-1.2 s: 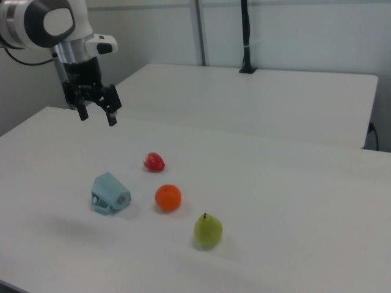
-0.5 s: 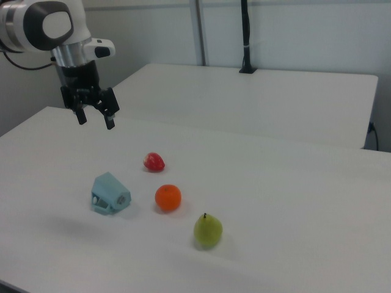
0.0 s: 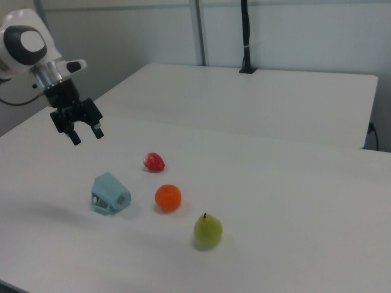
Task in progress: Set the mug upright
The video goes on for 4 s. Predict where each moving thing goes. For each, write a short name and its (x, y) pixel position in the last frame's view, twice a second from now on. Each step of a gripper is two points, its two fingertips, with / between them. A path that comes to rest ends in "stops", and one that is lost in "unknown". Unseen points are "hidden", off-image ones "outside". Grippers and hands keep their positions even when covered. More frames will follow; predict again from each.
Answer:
light blue mug: (111, 193) (111, 193) (111, 193) (111, 195) (112, 197) (110, 182) (108, 170) (103, 173) (98, 177)
gripper: (91, 141)/(70, 147) (80, 158)/(67, 166) (90, 175)/(81, 183) (103, 187)/(97, 193) (102, 190)/(100, 191) (107, 183)/(106, 184) (105, 165)/(102, 166) (98, 177)/(95, 177) (111, 171)/(90, 173)

